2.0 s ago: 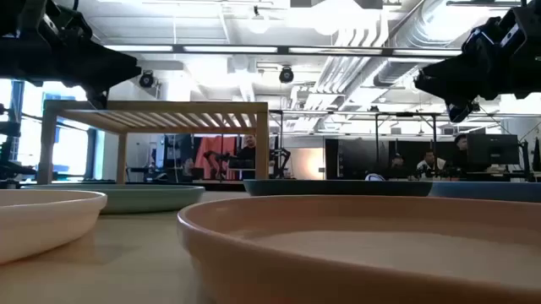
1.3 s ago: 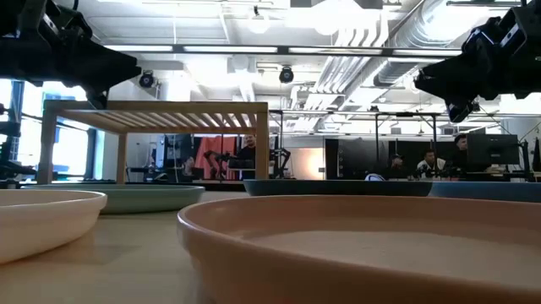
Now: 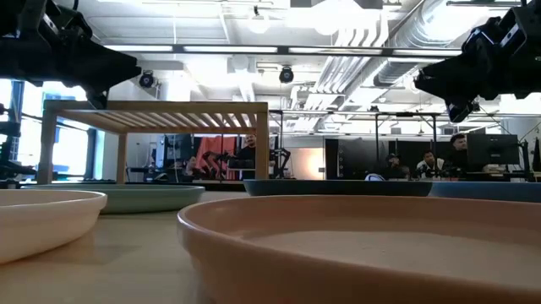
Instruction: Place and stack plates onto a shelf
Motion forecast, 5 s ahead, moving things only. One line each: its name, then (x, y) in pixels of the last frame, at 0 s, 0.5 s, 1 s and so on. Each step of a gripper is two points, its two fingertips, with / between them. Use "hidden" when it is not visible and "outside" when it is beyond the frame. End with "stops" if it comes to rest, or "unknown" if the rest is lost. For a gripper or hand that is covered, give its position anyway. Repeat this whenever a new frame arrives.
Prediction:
robot's left gripper: (142, 70)/(139, 64) (142, 70)/(139, 64) (142, 67)/(139, 60) (143, 58)/(140, 48) (143, 59)/(141, 49) (143, 60)/(141, 49) (145, 51)/(143, 40) outside outside outside outside
robot's right gripper: (422, 73)/(416, 84) (422, 73)/(416, 84) (422, 73)/(416, 84) (422, 73)/(416, 84) (422, 73)/(416, 84) (422, 73)/(416, 84) (422, 44)/(416, 56) outside (406, 1)/(406, 9) (404, 70)/(407, 73) (403, 104)/(408, 107)

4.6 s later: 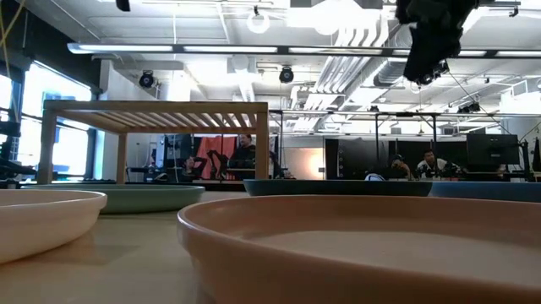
white plate: hidden hidden hidden hidden hidden hidden hidden hidden hidden (341, 92) (311, 82)
robot's right gripper: (404, 79)/(408, 82) (403, 110)/(408, 112) (411, 138)/(415, 137) (413, 167)/(416, 165) (421, 184)/(424, 182) (433, 200)/(436, 197) (435, 198)/(436, 198) (431, 185)/(431, 185) (397, 146)/(397, 146) (357, 98)/(357, 98) (306, 60)/(306, 60)

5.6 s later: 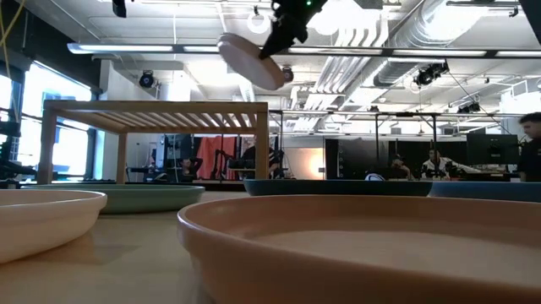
white plate: (251, 62) (234, 78) (227, 91) (226, 99) stops
robot's left gripper: outside outside outside outside outside outside (163, 44)/(164, 35) (114, 98)/(119, 90) (78, 137)/(86, 133) (66, 160)/(75, 159) (64, 178)/(72, 178)
robot's right gripper: (260, 58)/(260, 58) (255, 74)/(255, 74) (254, 95)/(254, 95) (257, 102)/(257, 102) (256, 102)/(255, 101) (262, 94)/(258, 90) (280, 68)/(278, 65) (292, 70)/(292, 71) (295, 72)/(296, 72) stops

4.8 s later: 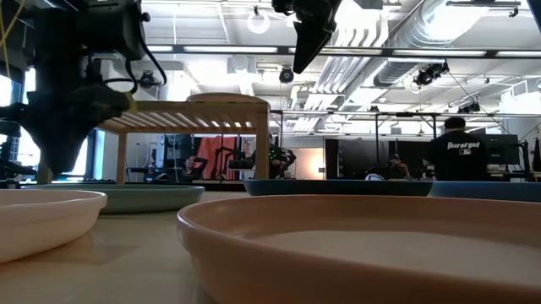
green plate: (113, 198) (111, 197) (108, 196) (95, 194) (116, 125) (150, 93) (186, 72) (200, 65) (215, 71) (220, 71) (223, 70)
robot's left gripper: (61, 171)/(70, 171) (62, 186)/(71, 186) (57, 198)/(64, 199) (64, 187)/(65, 187) (93, 127)/(93, 127) (138, 84)/(138, 84) (157, 72)/(157, 72) (168, 65)/(168, 65) (183, 67)/(183, 67) (190, 64)/(190, 64) (189, 65)/(190, 64)
robot's right gripper: (295, 72)/(296, 72) (296, 72)/(297, 73) (297, 73)/(298, 73) (297, 72)/(298, 73) (276, 61)/(278, 63) (236, 28)/(239, 32) (235, 27)/(238, 30) (245, 38)/(249, 41) (257, 52)/(261, 55) (261, 55)/(261, 55) (261, 55)/(261, 55)

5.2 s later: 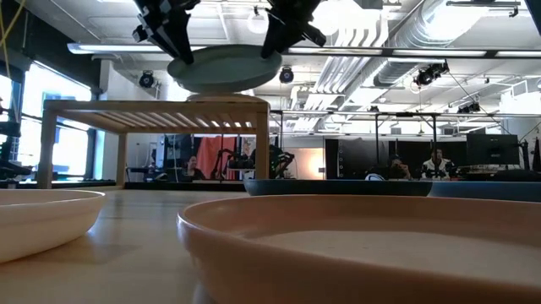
green plate: (224, 69) (226, 66) (231, 66) (238, 54) (238, 69) (229, 85) (227, 96) stops
robot's left gripper: (189, 66)/(192, 64) (186, 54)/(191, 51) (186, 48)/(191, 46) (185, 50)/(190, 48) (183, 50)/(189, 47) stops
robot's right gripper: (263, 57)/(263, 57) (265, 60)/(265, 60) (265, 65)/(265, 65) (271, 62)/(271, 62) (263, 79)/(263, 79) (258, 96)/(258, 96) (258, 102)/(258, 102) stops

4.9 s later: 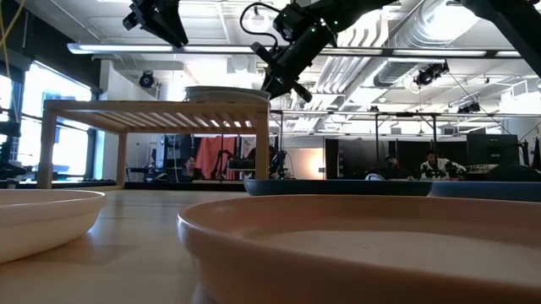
pink plate: (377, 250) (377, 250) (377, 250) (377, 250) (377, 250) (377, 250) (377, 250) (377, 250) (375, 250) (370, 251) (366, 252)
robot's left gripper: (182, 47)/(187, 44) (182, 47)/(187, 44) (182, 47)/(187, 44) (182, 47)/(187, 44) (182, 47)/(187, 44) (182, 47)/(187, 44) (183, 47)/(189, 44) (193, 46)/(198, 39) (199, 52)/(204, 45) stops
robot's right gripper: (257, 101)/(257, 101) (257, 101)/(257, 101) (256, 97)/(262, 102) (263, 76)/(268, 83) (308, 78)/(315, 83) (331, 63)/(338, 67) (383, 58)/(388, 61) (459, 96)/(457, 101) (470, 127)/(467, 136) (495, 165)/(492, 174) (480, 218)/(479, 221)

